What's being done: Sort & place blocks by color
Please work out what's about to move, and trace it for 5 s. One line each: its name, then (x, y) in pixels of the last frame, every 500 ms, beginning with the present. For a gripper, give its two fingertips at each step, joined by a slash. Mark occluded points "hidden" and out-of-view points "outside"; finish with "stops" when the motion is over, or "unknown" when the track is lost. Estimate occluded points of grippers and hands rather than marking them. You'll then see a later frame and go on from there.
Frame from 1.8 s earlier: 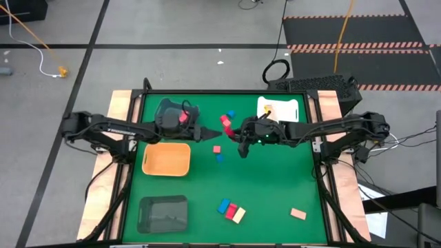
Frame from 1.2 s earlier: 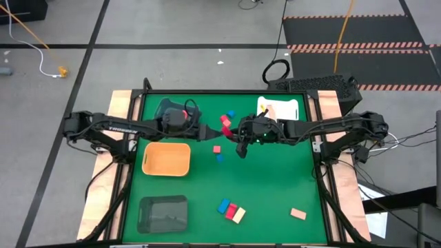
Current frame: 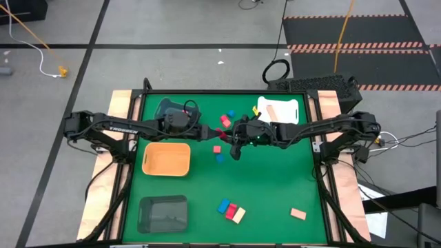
long red block: (221, 134) (220, 135) (223, 138) (209, 153) (185, 154) (161, 155) (162, 157) stops
robot's left gripper: (219, 134)/(221, 133) (219, 135)/(219, 135) (219, 137)/(220, 137) (206, 151)/(206, 151) (162, 155)/(164, 155) (156, 152)/(161, 153) (175, 155)/(180, 156) (187, 144)/(189, 147) (182, 148)/(184, 152) (182, 147)/(184, 151) (182, 142)/(185, 144)
robot's right gripper: (221, 137)/(222, 135) (219, 140)/(220, 136) (233, 147)/(236, 140) (248, 152)/(252, 148) (255, 177)/(259, 173) (253, 180)/(257, 176) (257, 186)/(259, 182) (279, 216)/(283, 214) (289, 226)/(294, 223) (294, 220)/(300, 217) (297, 212)/(299, 207)

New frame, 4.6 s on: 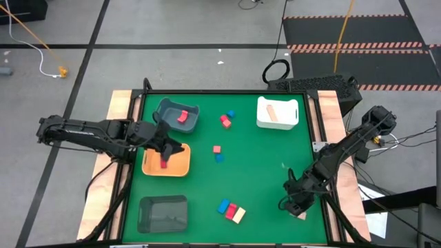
tan wooden block: (298, 214) (298, 214) (298, 214) (298, 214) hidden hidden (276, 178) (265, 135) (274, 105) (270, 105) hidden
robot's left gripper: (182, 145)/(185, 149) (182, 142)/(185, 143) (182, 144)/(185, 144) (184, 146)/(188, 147) (187, 151)/(191, 153) (187, 151)/(192, 153) (199, 144)/(200, 148) (201, 134)/(203, 140) (201, 126)/(203, 132) (198, 109)/(202, 114) (197, 109)/(202, 113)
robot's right gripper: (297, 217)/(302, 213) (297, 212)/(299, 206) (298, 216)/(298, 206) (295, 218)/(295, 207) (290, 208)/(288, 201) (289, 204)/(288, 199) (269, 178)/(270, 174) (261, 131)/(265, 128) (271, 100)/(276, 99) (267, 101)/(272, 100) (262, 112)/(269, 110)

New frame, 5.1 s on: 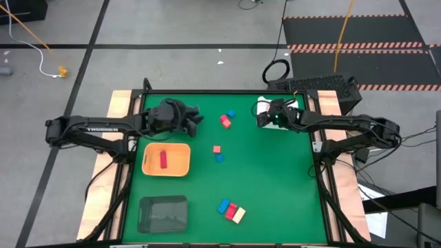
small red cube: (216, 149) (216, 149) (216, 149) (216, 149) (216, 149) (216, 149) (217, 148) (217, 148) (220, 143) (224, 135) hidden
robot's left gripper: (200, 113)/(204, 117) (203, 130)/(206, 135) (207, 141)/(207, 149) (215, 149)/(215, 157) (216, 145)/(217, 153) (217, 144)/(218, 153) (216, 144)/(217, 153) (216, 145)/(217, 154) (218, 144)/(219, 149) (214, 124)/(217, 128) (191, 114)/(195, 117)
robot's right gripper: (260, 113)/(268, 111) (261, 110)/(268, 109) (260, 122)/(264, 121) stops

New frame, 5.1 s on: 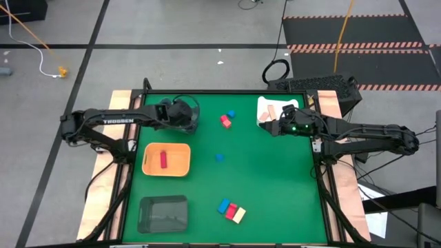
robot's left gripper: (186, 116)/(190, 118) (179, 115)/(185, 118) (182, 115)/(188, 118) (205, 131)/(209, 137) (216, 157)/(220, 165) (224, 183)/(231, 193) (222, 197)/(231, 207) (219, 199)/(226, 211) (220, 199)/(226, 212) (220, 197)/(225, 210) (220, 198)/(222, 203)

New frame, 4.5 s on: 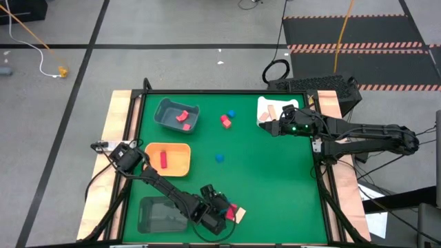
blue rectangular block: (225, 207) (226, 199) (222, 194) (208, 196) (175, 213) (176, 214) hidden (179, 217) stops
robot's left gripper: (220, 197)/(225, 210) (220, 198)/(222, 203) (225, 190)/(228, 195) (205, 194)/(208, 200) (170, 215)/(173, 221) (170, 219)/(175, 223) (172, 214)/(182, 220) (192, 195)/(200, 202) (216, 188)/(221, 197) (232, 196)/(235, 208) (231, 197)/(231, 208)

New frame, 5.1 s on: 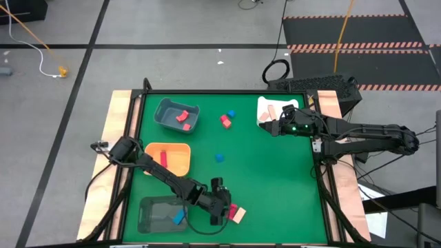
red rectangular block: (232, 211) (233, 210) (234, 208) (231, 203) (208, 186) (186, 169) (172, 158) stops
robot's left gripper: (230, 199)/(230, 209) (234, 200)/(233, 209) (234, 201)/(233, 209) (236, 198)/(236, 200) (224, 183)/(224, 185) (183, 159)/(183, 161) (173, 152)/(173, 154) (169, 152)/(171, 155) (174, 148)/(180, 154) (197, 147)/(200, 156) (212, 153)/(214, 163)

